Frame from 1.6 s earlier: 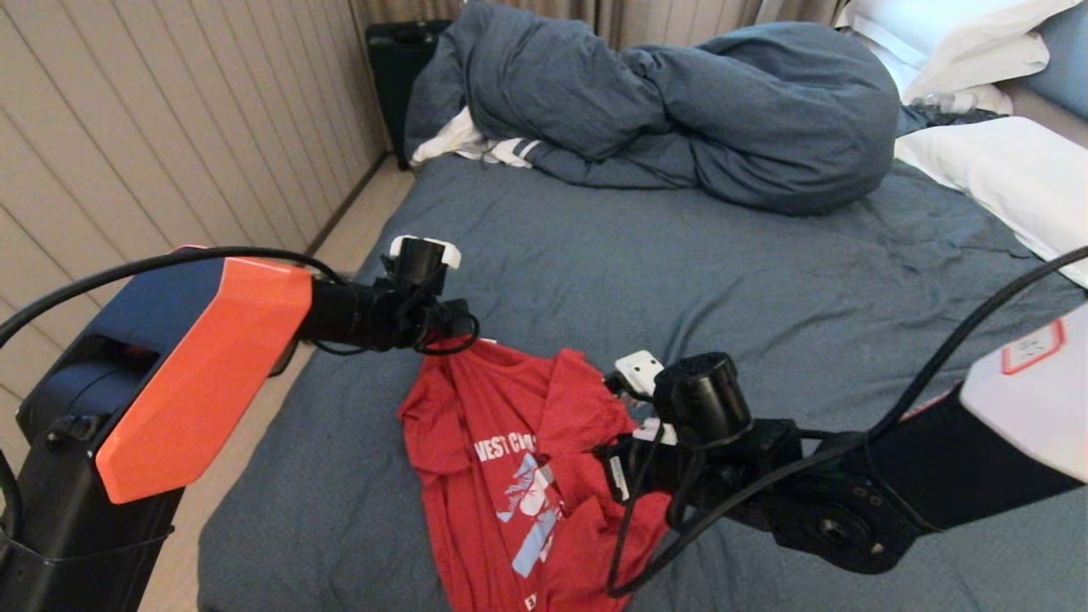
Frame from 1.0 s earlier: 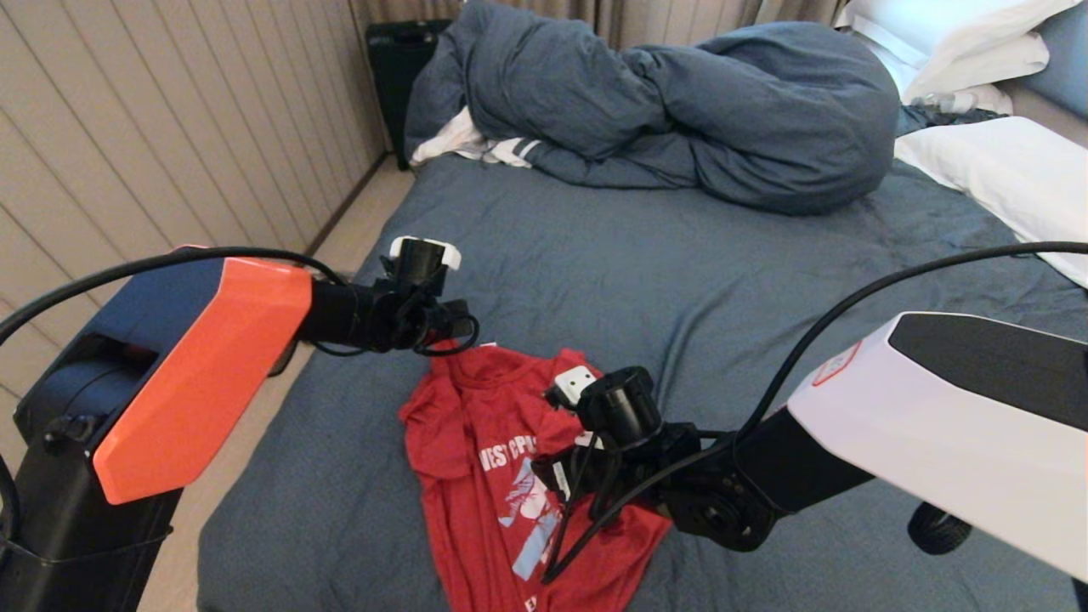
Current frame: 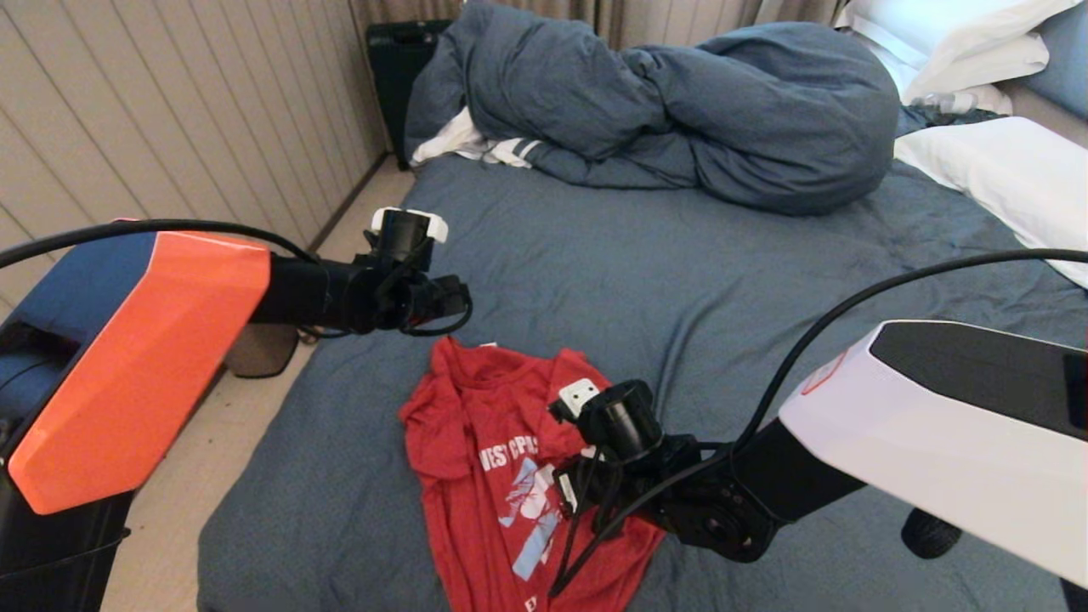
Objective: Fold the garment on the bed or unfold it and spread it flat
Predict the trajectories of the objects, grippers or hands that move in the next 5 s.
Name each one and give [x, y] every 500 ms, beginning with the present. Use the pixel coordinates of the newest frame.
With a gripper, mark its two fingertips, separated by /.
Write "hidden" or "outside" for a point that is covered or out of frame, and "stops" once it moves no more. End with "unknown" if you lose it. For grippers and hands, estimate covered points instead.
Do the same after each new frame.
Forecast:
red printed T-shirt: [529, 481] [538, 487] [547, 492] [558, 496] stops
robot's left gripper: [411, 307]/[468, 294] [407, 304]/[469, 289] [406, 300]/[470, 284] [406, 299]/[471, 283] [405, 300]/[471, 284] [416, 307]/[482, 292] [420, 321]/[485, 308] [432, 330]/[479, 321] [459, 335]/[460, 335] [445, 341]/[476, 335] [445, 350]/[478, 344]
robot's right gripper: [569, 463]/[571, 462] [614, 459]/[616, 458] [732, 517]/[734, 516] [740, 554]/[768, 535] [715, 526]/[772, 493] [650, 403]/[652, 402] [613, 381]/[615, 380] [609, 369]/[611, 369] stops

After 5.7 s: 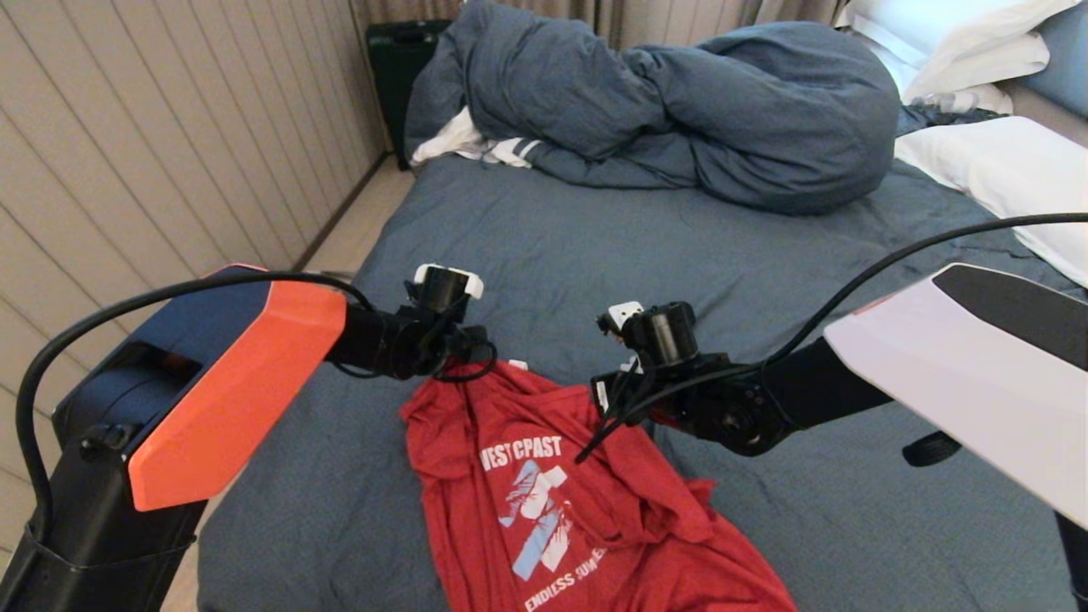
red printed T-shirt: [564, 498] [564, 498] [564, 498] [566, 493] [564, 482] [562, 474] stops
robot's left gripper: [463, 347]/[464, 346] [462, 342]/[464, 342] [463, 340]/[463, 340] [462, 335]/[463, 335] [444, 307]/[445, 307] [431, 287]/[432, 287] [421, 291]/[432, 288] [407, 298]/[448, 288] [426, 302]/[427, 302] [424, 309]/[425, 309] [408, 308]/[442, 304]
robot's right gripper: [604, 382]/[606, 381] [560, 396]/[597, 384] [560, 402]/[587, 393] [564, 372]/[566, 372] [577, 316]/[579, 316] [574, 297]/[576, 296] [565, 301]/[580, 296] [551, 295]/[594, 283] [551, 288]/[606, 273] [553, 286]/[613, 271] [554, 285]/[615, 270]

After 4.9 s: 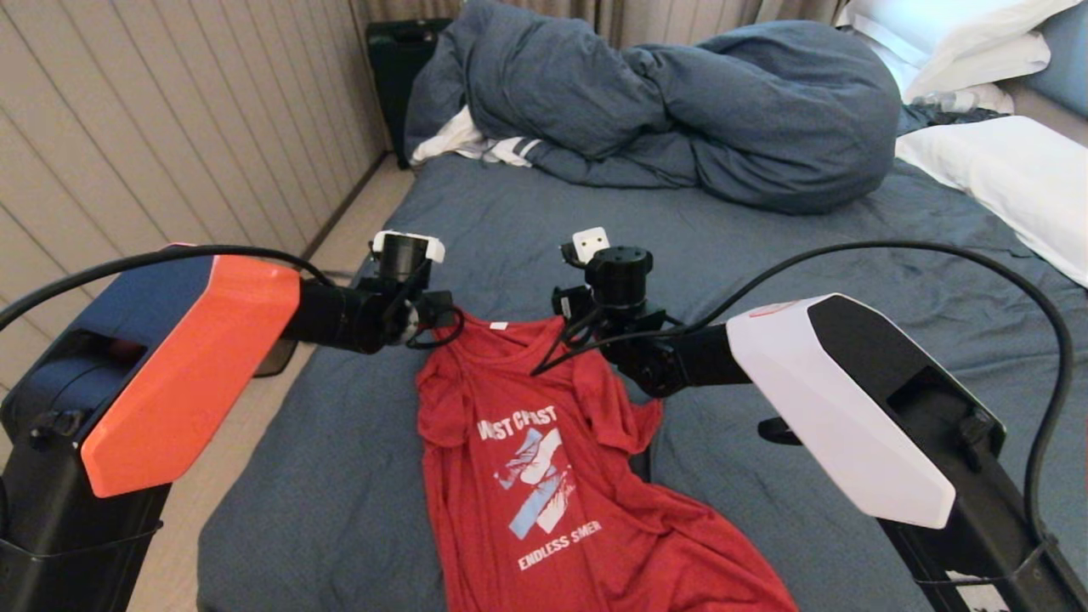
robot's left gripper: [410, 309]/[440, 305] [402, 317]/[453, 314] [410, 323]/[463, 319] [429, 335]/[431, 334] [418, 400]/[419, 399] [419, 413]/[420, 413] stops
robot's right gripper: [554, 285]/[615, 270] [553, 282]/[615, 267] [558, 286]/[620, 271] [574, 293]/[639, 278] [580, 363]/[650, 353] [586, 411]/[656, 389] [586, 427]/[634, 411] [613, 394]/[615, 393] [648, 314]/[650, 314] [694, 283]/[697, 283] [712, 282]/[714, 282]

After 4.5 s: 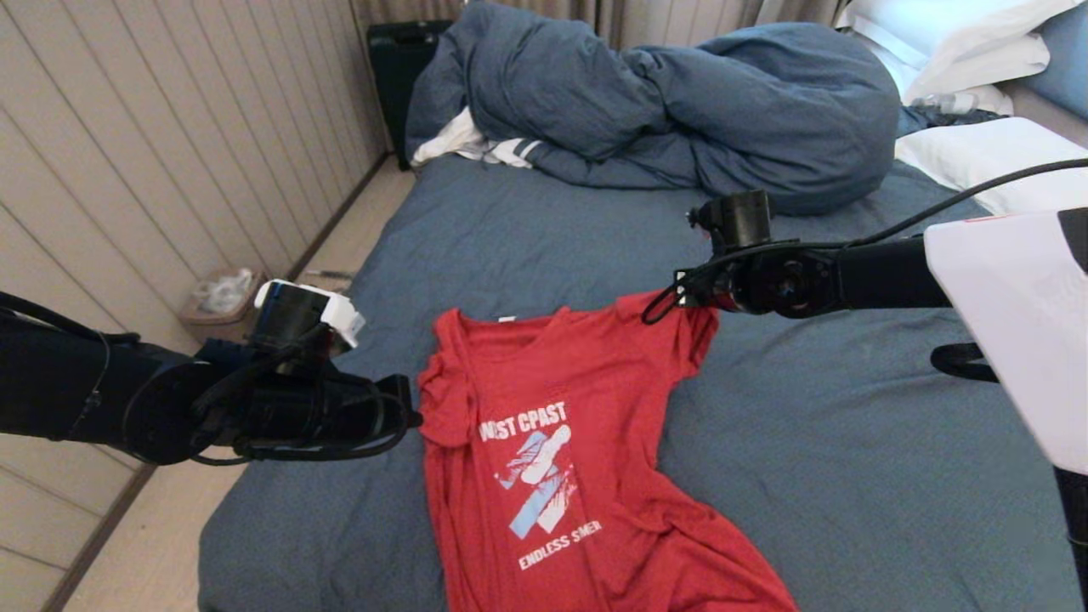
robot's left gripper: [420, 421]/[421, 420] [420, 421]/[421, 421] [420, 422]/[421, 421] [420, 423]/[421, 422] [420, 422]/[421, 421] [423, 416]/[424, 416] [471, 390]/[494, 386] [468, 387]/[519, 378] [440, 384]/[498, 373] [417, 388]/[477, 375] [404, 390]/[468, 375]
robot's right gripper: [696, 283]/[698, 283] [713, 282]/[715, 282] [726, 291]/[728, 291] [734, 292]/[739, 292] [719, 280]/[762, 280] [720, 280]/[722, 281] [698, 290]/[700, 290] stops

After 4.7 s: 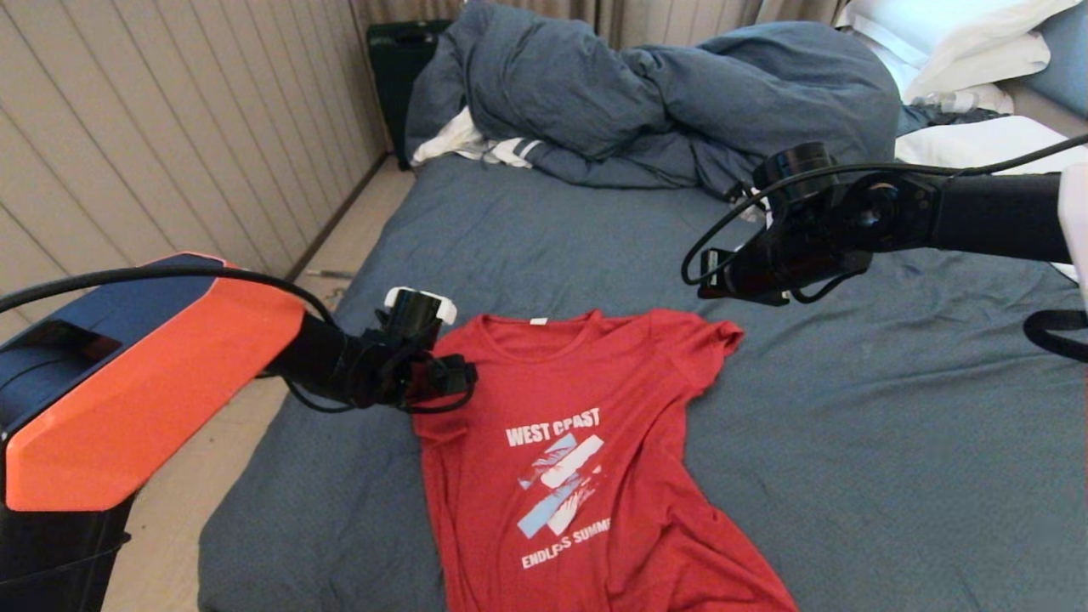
robot's left gripper: [414, 387]/[474, 374] [394, 394]/[459, 378] [388, 378]/[429, 367] [410, 372]/[411, 372] [392, 361]/[424, 352] [398, 368]/[442, 357] [413, 363]/[415, 363] [391, 357]/[393, 356] [371, 342]/[373, 342] [343, 346]/[375, 339] [297, 328]/[349, 314]

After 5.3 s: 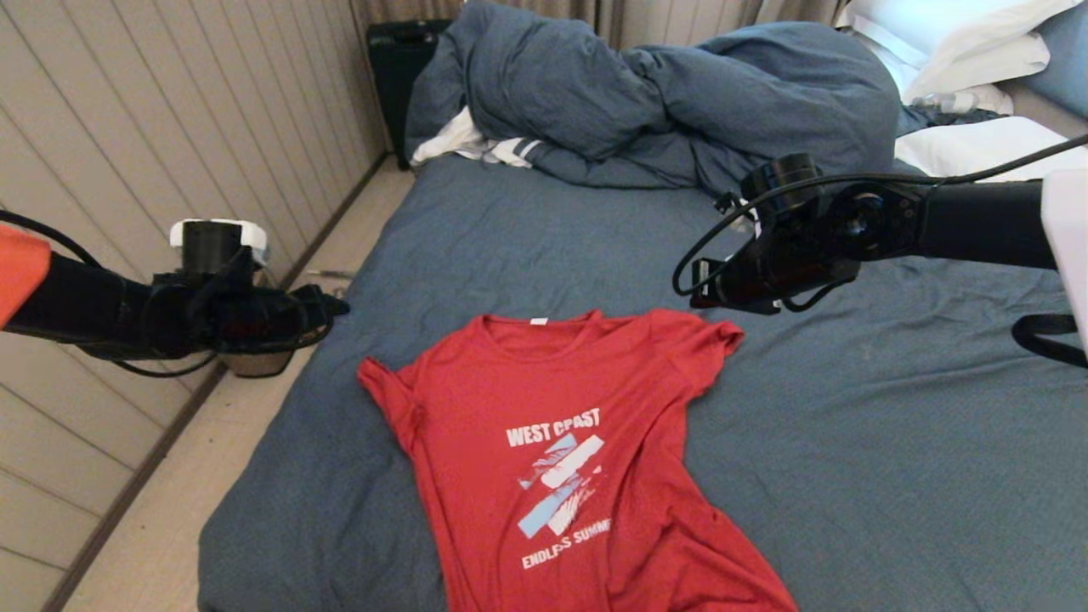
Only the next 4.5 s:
robot's left gripper: [306, 329]/[350, 309] [411, 334]/[412, 333] [465, 315]/[466, 315] [453, 331]/[478, 327] [451, 324]/[495, 317] [434, 330]/[486, 325] [432, 342]/[478, 338] [454, 330]/[455, 330] [452, 319]/[452, 319] [428, 286]/[429, 286]

